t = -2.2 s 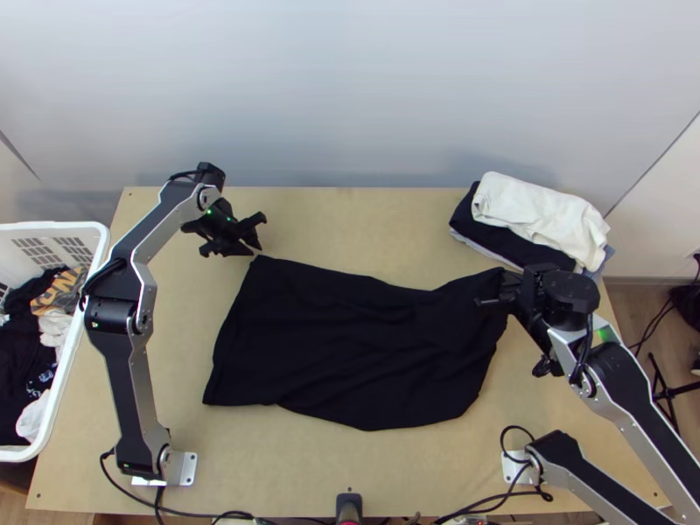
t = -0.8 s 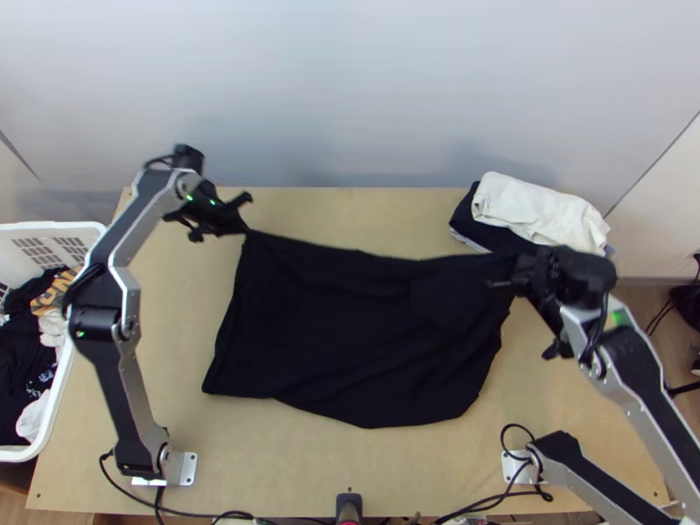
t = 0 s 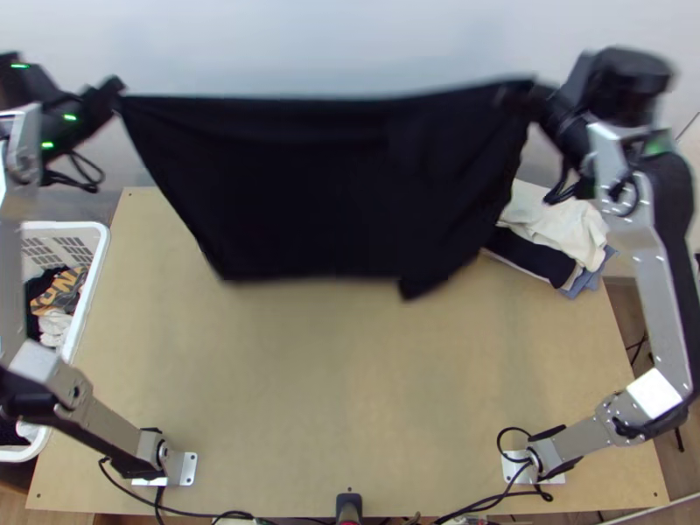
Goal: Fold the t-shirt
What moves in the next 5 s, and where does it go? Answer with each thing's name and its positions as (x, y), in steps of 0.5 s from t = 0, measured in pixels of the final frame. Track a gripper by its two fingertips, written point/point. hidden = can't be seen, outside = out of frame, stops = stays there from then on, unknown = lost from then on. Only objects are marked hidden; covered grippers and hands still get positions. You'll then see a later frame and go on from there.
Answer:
black t-shirt: (334, 180) (366, 142) (362, 324) (357, 371) (352, 373) (343, 335) (334, 298) (334, 301) (334, 306) stops
robot's left gripper: (110, 98)/(110, 98) outside outside (149, 308)/(149, 308) (178, 278)/(178, 278) (180, 233)/(180, 233) (180, 219)/(180, 219) (189, 232)/(189, 232) (189, 252)/(189, 252) (181, 262)/(181, 262) (176, 266)/(176, 266)
robot's right gripper: (530, 73)/(531, 73) outside outside (527, 273)/(527, 273) (485, 245)/(485, 245) (469, 190)/(469, 190) (448, 177)/(449, 177) (446, 191)/(446, 191) (447, 215)/(447, 215) (450, 234)/(451, 234) (456, 226)/(456, 226)

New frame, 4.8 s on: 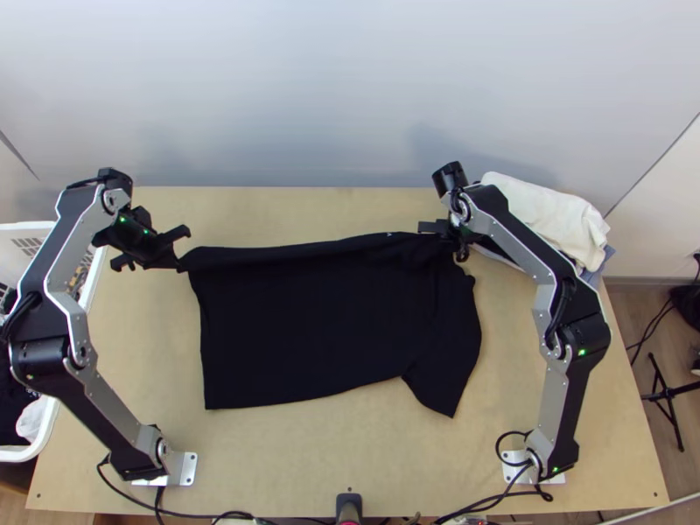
robot's left gripper: (178, 268)/(178, 268) (176, 246)/(176, 246) (179, 236)/(179, 236) (185, 298)/(185, 298) (196, 320)/(196, 320) (170, 301)/(203, 295) (166, 297)/(201, 292) (170, 323)/(205, 329) (176, 344)/(205, 361) (188, 389)/(204, 409) (207, 392)/(221, 406)
robot's right gripper: (455, 238)/(455, 238) (455, 188)/(455, 188) (455, 184)/(455, 184) (460, 233)/(460, 233) (455, 266)/(455, 266) (441, 290)/(478, 292) (463, 348)/(496, 349) (455, 343)/(485, 344) (471, 342)/(476, 342) (471, 336)/(471, 336) (468, 330)/(469, 330)

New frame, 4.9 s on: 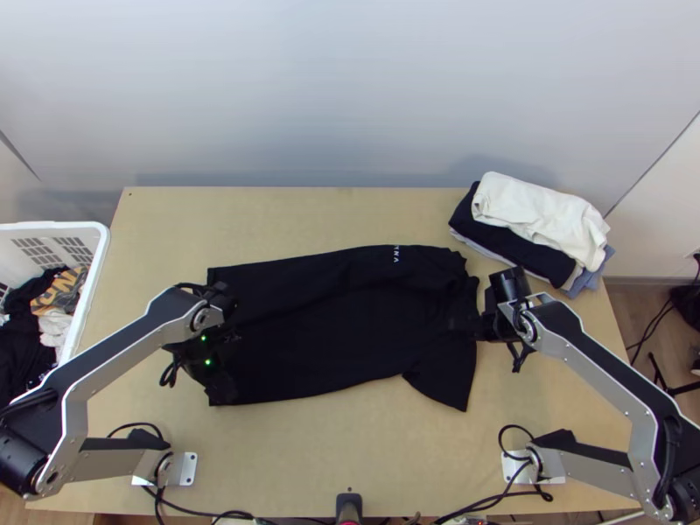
black t-shirt: (341, 322) (341, 322) (341, 322) (343, 319) (348, 312) (348, 301) (344, 287) (342, 281) stops
robot's left gripper: (207, 389)/(221, 404) (202, 401)/(216, 414) (216, 406)/(219, 409) (218, 391)/(218, 391) (206, 365)/(206, 365) (205, 324)/(205, 324) (209, 285)/(209, 285) (204, 275)/(204, 275) (194, 292)/(194, 292) (202, 295)/(202, 295) (187, 267)/(216, 268)
robot's right gripper: (468, 331)/(469, 331) (469, 328)/(469, 328) (468, 327)/(468, 327) (467, 329)/(467, 329) (478, 312)/(478, 312) (468, 278)/(468, 278) (455, 241)/(455, 241) (449, 231)/(449, 231) (451, 233)/(451, 233) (443, 226)/(479, 225) (447, 256)/(486, 254)

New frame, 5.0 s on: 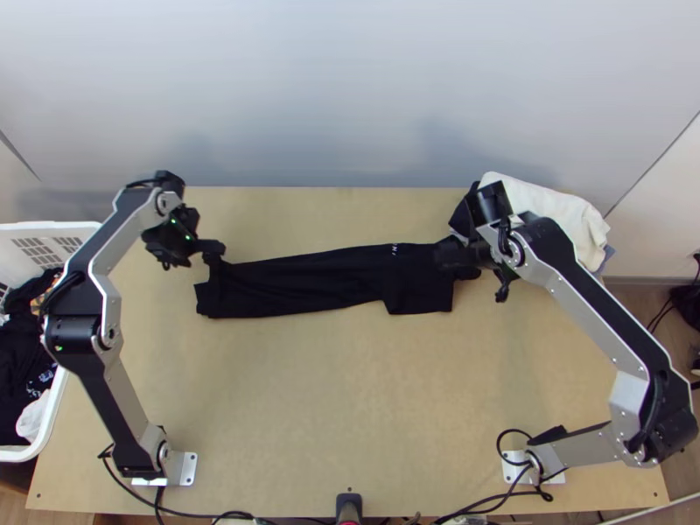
black t-shirt: (340, 281) (340, 281) (340, 281) (340, 281) (346, 279) (327, 276) (308, 273) (289, 270) (295, 270) stops
robot's left gripper: (187, 267)/(216, 268) (189, 282)/(215, 269) (192, 297)/(217, 285) (209, 296)/(234, 286) (236, 276)/(238, 275) (130, 268)/(133, 267) (190, 243)/(194, 242) (275, 241)/(278, 240) (308, 243)/(327, 240) (301, 222)/(331, 213) (240, 200)/(272, 189)
robot's right gripper: (447, 256)/(486, 254) (452, 270)/(492, 266) (453, 273)/(493, 270) (453, 274)/(493, 272) (454, 274)/(494, 272) (453, 274)/(493, 272) (452, 273)/(492, 271) (453, 274)/(492, 272) (455, 275)/(494, 274) (427, 271)/(463, 274) (362, 241)/(399, 247)

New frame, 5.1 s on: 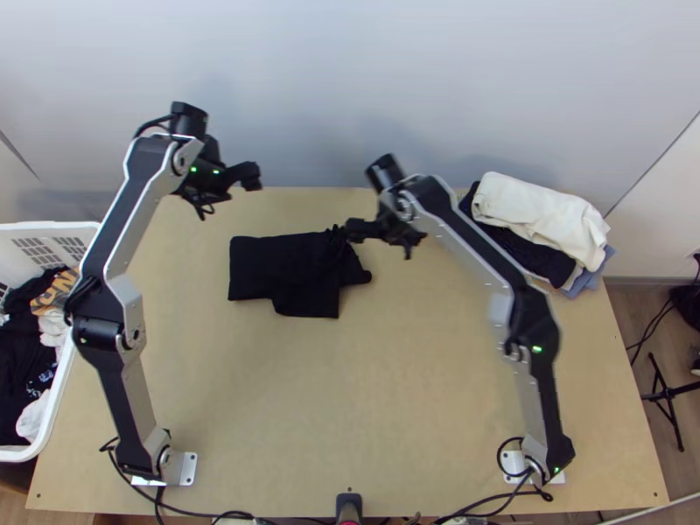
black t-shirt: (297, 270) (297, 270) (297, 270) (297, 271) (297, 272) (297, 272) (295, 274) (290, 276) (329, 244) (413, 177) (479, 130)
robot's left gripper: (229, 199)/(261, 188) (207, 205)/(240, 194) (194, 209)/(226, 196) (189, 210)/(222, 197) (192, 209)/(223, 197) (190, 209)/(222, 196) (188, 199)/(221, 187) stops
robot's right gripper: (354, 241)/(391, 243) (311, 240)/(348, 223) (290, 252)/(324, 229) (337, 253)/(372, 239) (342, 258)/(379, 254) (346, 242)/(377, 254) (342, 251)/(368, 268) (316, 270)/(336, 280) (348, 231)/(351, 233) (420, 157)/(422, 159) (494, 107)/(496, 109)

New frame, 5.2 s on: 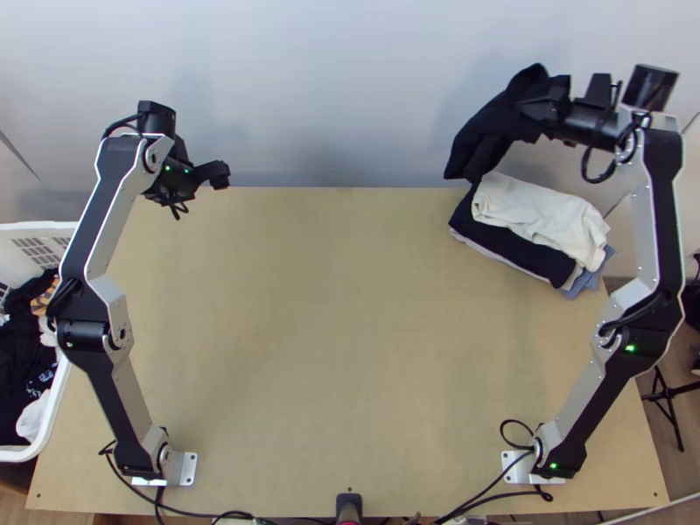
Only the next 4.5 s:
black t-shirt: (503, 121) (504, 139) (516, 163) (529, 188) (536, 202) (537, 205) (542, 205) (552, 203) (542, 201) (536, 208)
robot's left gripper: (193, 198)/(227, 187) (197, 199)/(232, 189) (194, 198)/(229, 188) (192, 198)/(227, 188) (193, 198)/(229, 188) (192, 197)/(227, 187) (189, 197)/(224, 188) (189, 198)/(225, 189) (190, 197)/(225, 188) (171, 193)/(207, 182)
robot's right gripper: (512, 104)/(513, 106) (525, 120)/(526, 122) (533, 138)/(533, 141) (575, 175)/(576, 178) (639, 198)/(665, 223) (616, 153)/(670, 160) (567, 194)/(608, 204) (585, 187)/(626, 199) (558, 140)/(603, 149) (503, 175)/(542, 173)

